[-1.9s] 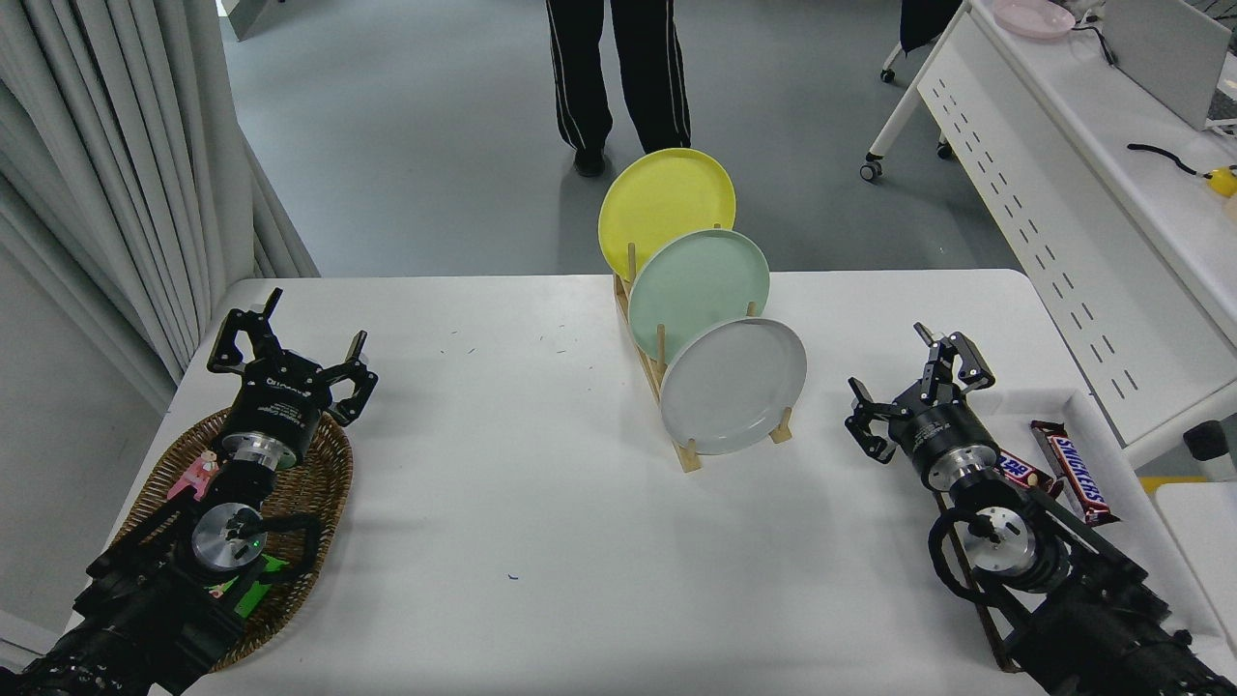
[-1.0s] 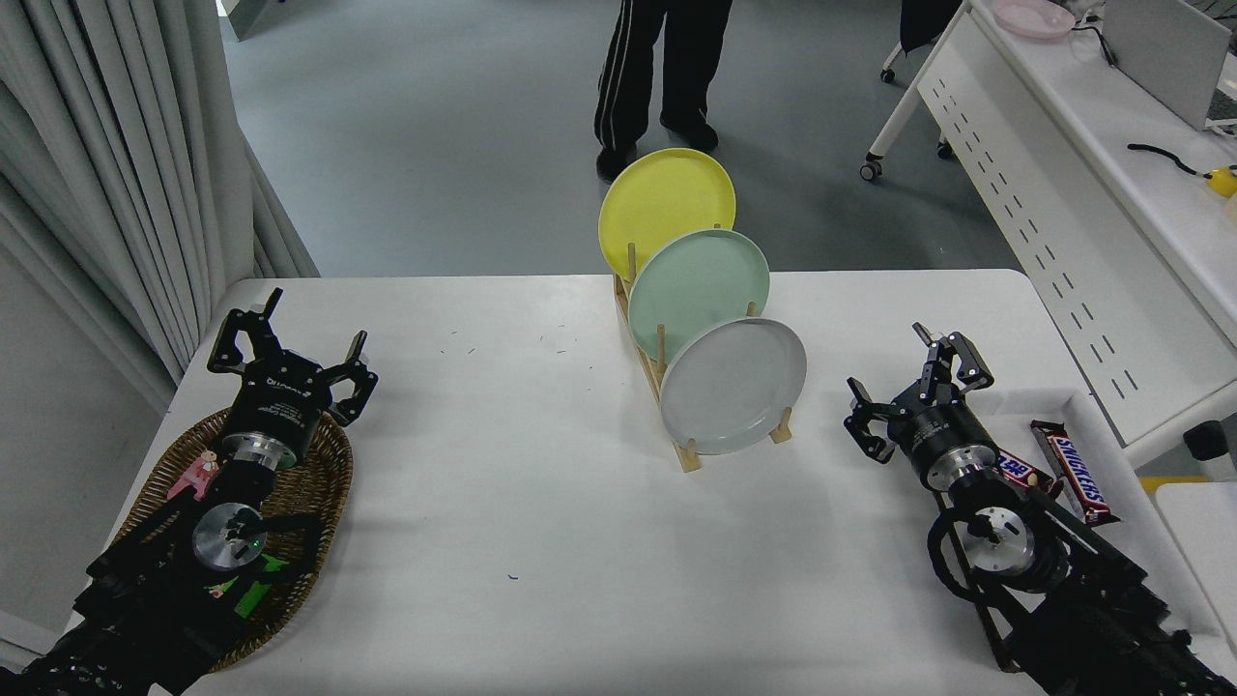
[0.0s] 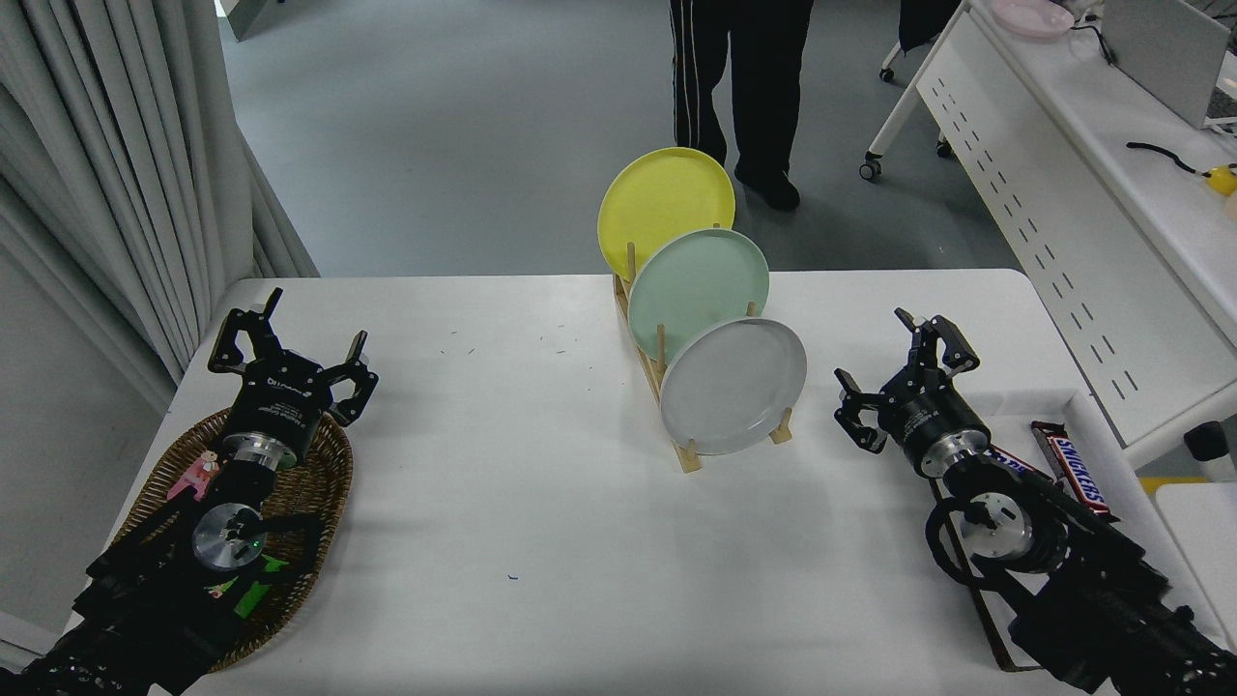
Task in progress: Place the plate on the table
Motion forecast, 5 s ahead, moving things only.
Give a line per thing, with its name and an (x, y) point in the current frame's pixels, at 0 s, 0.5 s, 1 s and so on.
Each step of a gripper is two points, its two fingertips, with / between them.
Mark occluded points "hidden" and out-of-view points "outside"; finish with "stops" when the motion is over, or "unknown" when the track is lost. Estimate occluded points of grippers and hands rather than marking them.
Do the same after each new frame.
right gripper: (837, 371)/(899, 309) (812, 383)/(849, 307) (834, 381)/(858, 296) (788, 390)/(803, 303) (748, 398)/(752, 309) (757, 369)/(751, 282) (750, 357)/(740, 275) (735, 346)/(729, 292) (734, 343)/(730, 294) (730, 339)/(728, 297) (725, 332)/(723, 306)

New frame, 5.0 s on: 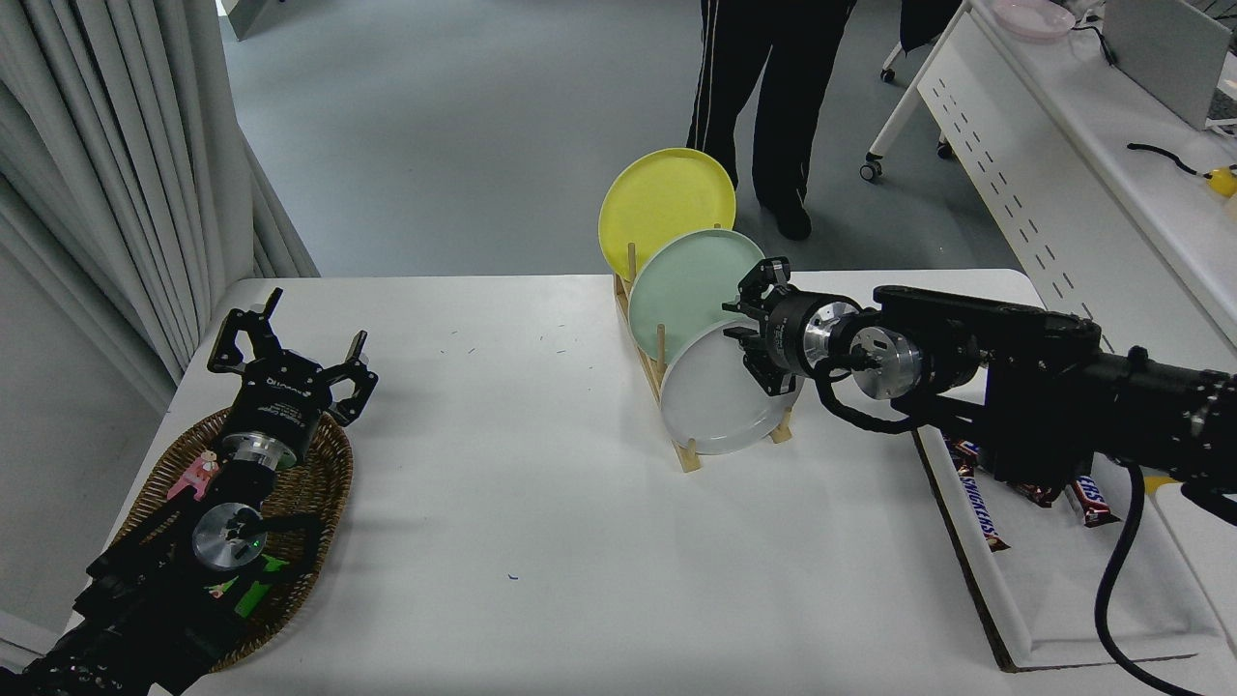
grey plate: (733, 385) (733, 387) (725, 389) (724, 361) (708, 338) (662, 358) (640, 450) (654, 534) (632, 565) (619, 574) (627, 580)
right gripper: (725, 333)/(723, 305) (723, 327)/(723, 315) (721, 327)/(721, 317) (722, 293)/(722, 284) (715, 264)/(715, 253) (690, 281)/(693, 270) (686, 379)/(691, 370) (706, 473)/(710, 466) (694, 518)/(696, 512) (682, 535)/(684, 530) (689, 541)/(691, 535)

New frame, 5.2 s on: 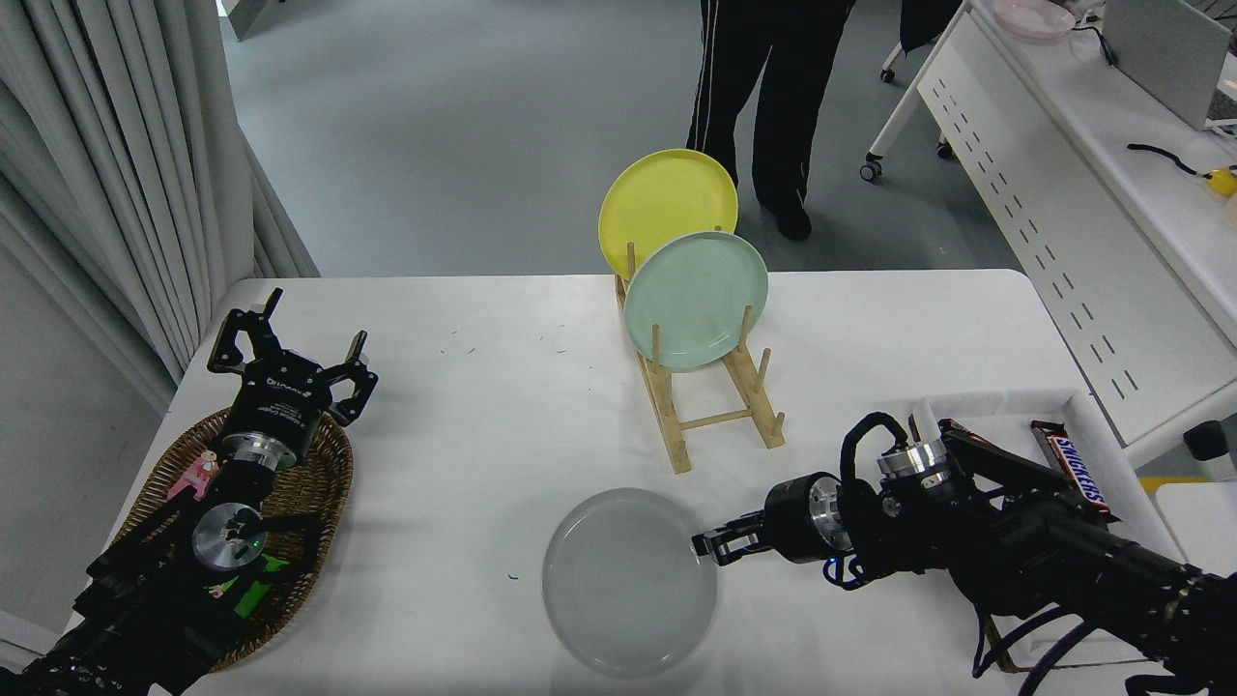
right gripper: (692, 543)/(694, 537) (696, 541)/(698, 536) (692, 539)/(694, 534) (686, 544)/(688, 538) (681, 544)/(684, 538) (660, 524)/(679, 511) (642, 427)/(695, 372) (687, 309)/(745, 245) (820, 253)/(880, 169) (887, 284)/(956, 204) (890, 348)/(955, 274)

